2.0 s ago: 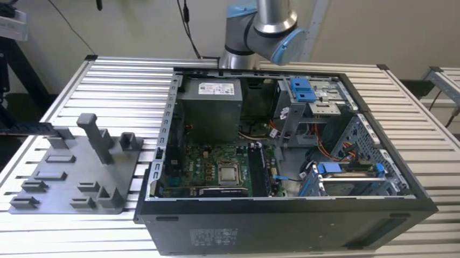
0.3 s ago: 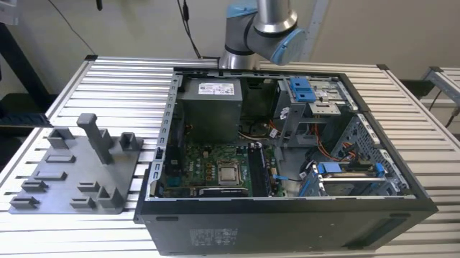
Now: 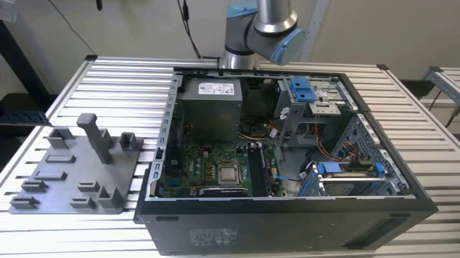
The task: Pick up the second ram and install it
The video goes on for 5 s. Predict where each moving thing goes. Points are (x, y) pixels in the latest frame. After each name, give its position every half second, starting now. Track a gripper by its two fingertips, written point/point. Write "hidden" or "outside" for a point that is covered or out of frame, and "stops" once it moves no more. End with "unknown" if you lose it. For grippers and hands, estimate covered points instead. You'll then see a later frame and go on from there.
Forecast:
blue RAM stick: (1, 117) (0, 114) (0, 111) (0, 106) (0, 103) (0, 100) (0, 100) (0, 99) (0, 98) stops

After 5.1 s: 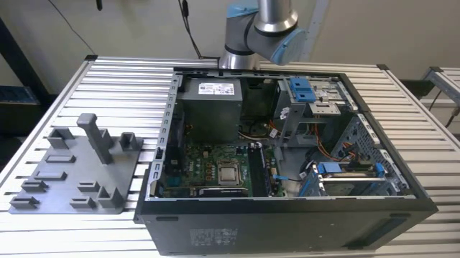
blue RAM stick: (0, 95) (2, 94) (3, 94) (5, 94) (8, 94) (17, 94) (25, 94) (33, 94) (42, 94) (50, 94) (58, 95)
gripper: outside outside outside outside (6, 93)/(4, 95) (15, 93)/(13, 95) (23, 93)/(22, 95) (32, 93)/(31, 95) (41, 93)/(39, 95) (49, 93)/(48, 95) (57, 93)/(56, 95)

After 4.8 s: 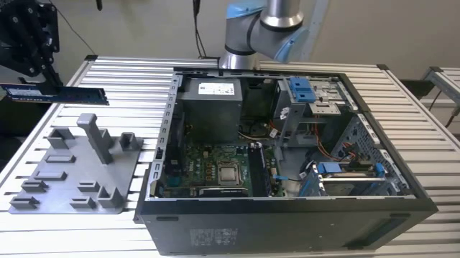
blue RAM stick: (55, 95) (63, 95) (70, 95) (80, 95) (88, 95) (98, 95) (107, 95) (116, 95) (124, 95) (133, 95) (142, 95)
gripper: (54, 93)/(53, 95) (62, 93)/(61, 95) (71, 93)/(70, 95) (79, 93)/(78, 95) (88, 93)/(87, 95) (97, 93)/(96, 95) (106, 93)/(105, 95) (115, 93)/(114, 95) (123, 93)/(123, 95) (132, 93)/(132, 95) (141, 93)/(141, 95)

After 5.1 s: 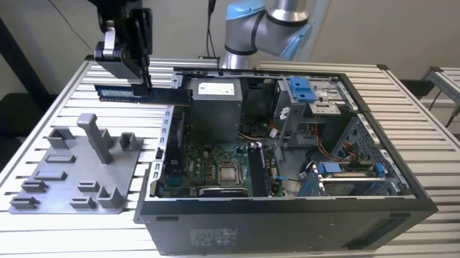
blue RAM stick: (144, 95) (153, 95) (161, 95) (170, 95) (178, 95) (187, 96) (195, 96) (202, 96) (209, 96) (217, 96) (224, 96)
gripper: (143, 93)/(143, 95) (152, 93)/(151, 95) (160, 93)/(160, 95) (169, 93)/(168, 95) (177, 93)/(177, 95) (186, 93)/(185, 95) (194, 93)/(193, 95) (201, 93)/(201, 95) (208, 93)/(208, 95) (216, 93)/(216, 95) (223, 93)/(223, 95)

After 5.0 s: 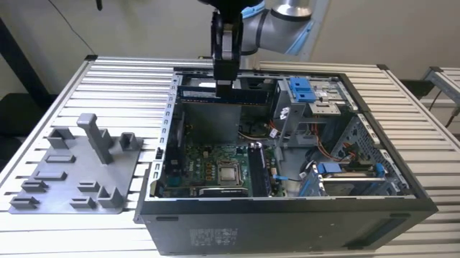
blue RAM stick: (224, 96) (231, 96) (239, 96) (246, 96) (254, 96) (262, 96) (270, 97) (277, 97) (284, 97) (290, 97) (296, 97)
gripper: (223, 93)/(223, 95) (230, 93)/(230, 95) (237, 93)/(237, 95) (245, 93)/(245, 95) (253, 93)/(253, 95) (261, 93)/(261, 95) (269, 93)/(269, 95) (277, 93)/(277, 95) (285, 93)/(285, 95) (293, 93)/(293, 95) (299, 93)/(300, 95)

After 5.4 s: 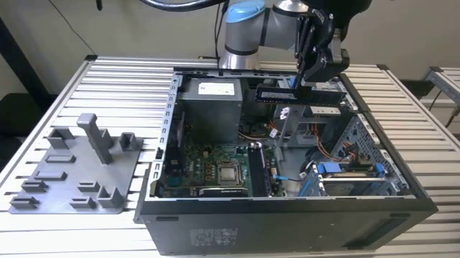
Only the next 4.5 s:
blue RAM stick: (300, 97) (299, 94) (298, 92) (297, 89) (296, 87) (293, 82) (290, 78) (287, 75) (286, 72) (284, 70)
gripper: (300, 93)/(300, 95) (300, 93)/(300, 95) (299, 93)/(300, 94) (298, 89)/(298, 90) (295, 84)/(296, 85) (293, 79)/(293, 80) (289, 74)/(289, 75) (285, 70)/(285, 72) (284, 68)/(284, 69) (283, 67)/(284, 68)

